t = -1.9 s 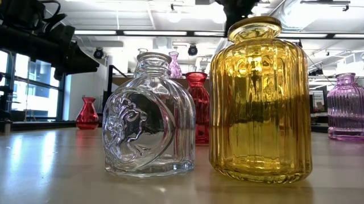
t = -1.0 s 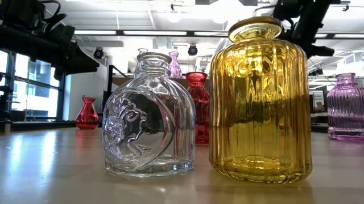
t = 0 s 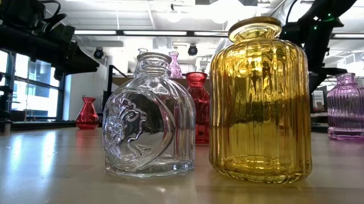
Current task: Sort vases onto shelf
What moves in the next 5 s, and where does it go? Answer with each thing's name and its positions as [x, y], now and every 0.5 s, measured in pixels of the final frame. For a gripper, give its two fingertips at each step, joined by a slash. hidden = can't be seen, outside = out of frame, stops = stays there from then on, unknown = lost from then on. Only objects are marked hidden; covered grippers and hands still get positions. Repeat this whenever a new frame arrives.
small yellow glass vase: hidden hidden hidden hidden hidden hidden hidden [218, 60] [209, 62] [206, 65] [205, 65]
robot's right gripper: [295, 97]/[303, 98] [298, 103]/[305, 104] [297, 103]/[299, 103] [298, 94]/[299, 95] [292, 65]/[293, 65] [272, 47]/[273, 47] [244, 46]/[245, 47] [221, 50]/[222, 50] [214, 53]/[215, 53] [209, 59]/[210, 59] [208, 59]/[208, 59]

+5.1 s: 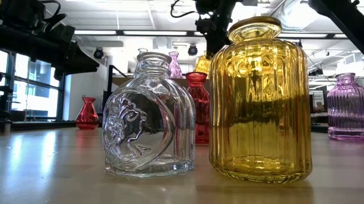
robot's right gripper: [208, 59]/[209, 59] [207, 59]/[208, 60] [203, 61]/[204, 61] [203, 60]/[205, 61] [203, 54]/[205, 55] [212, 42]/[214, 44] [237, 27]/[239, 29] [265, 26]/[266, 30] [274, 24]/[274, 29] [273, 25]/[272, 31] [238, 26]/[238, 33]

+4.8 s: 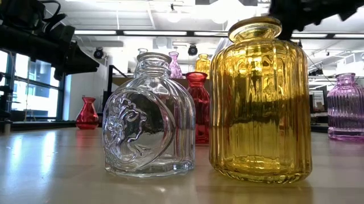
red ribbed glass vase: [197, 109] [197, 109] [197, 109] [197, 109] [197, 109] [197, 109] [197, 109] [202, 105] [216, 82] [231, 60] [237, 57]
robot's right gripper: [253, 28]/[252, 34] [225, 30]/[226, 38] [208, 47]/[212, 54] [199, 61]/[204, 67] [200, 63]/[210, 73] [195, 74]/[206, 83] [199, 79]/[205, 85] [203, 82]/[203, 82] [218, 58]/[218, 59] [236, 32]/[236, 32] [239, 35]/[239, 35]

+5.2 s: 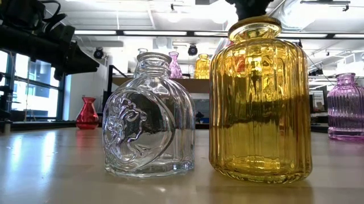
robot's right gripper: [236, 41]/[236, 41] [232, 54]/[232, 54] [232, 58]/[232, 58] [231, 59]/[231, 59] [231, 60]/[233, 61] [229, 59]/[231, 60] [229, 59]/[230, 60] [229, 58]/[230, 59] [230, 56]/[232, 57] [236, 29]/[237, 31] outside

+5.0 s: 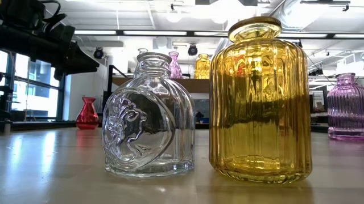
robot's left gripper: [98, 70]/[100, 67] [98, 70]/[100, 67] [98, 70]/[100, 67] [98, 70]/[100, 67] [98, 70]/[100, 67] [98, 70]/[100, 67] [99, 70]/[100, 67] [99, 49]/[100, 45] [91, 34]/[92, 30] [39, 40]/[39, 33] [27, 39]/[27, 32]
robot's right gripper: outside outside/[265, 1] [273, 24]/[272, 26] [275, 46]/[275, 47] [275, 57]/[274, 58] [274, 62]/[274, 63] stops

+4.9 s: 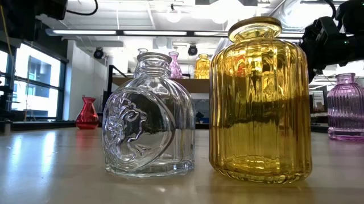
robot's left gripper: [30, 40]/[30, 33] outside outside outside outside outside outside outside outside outside outside

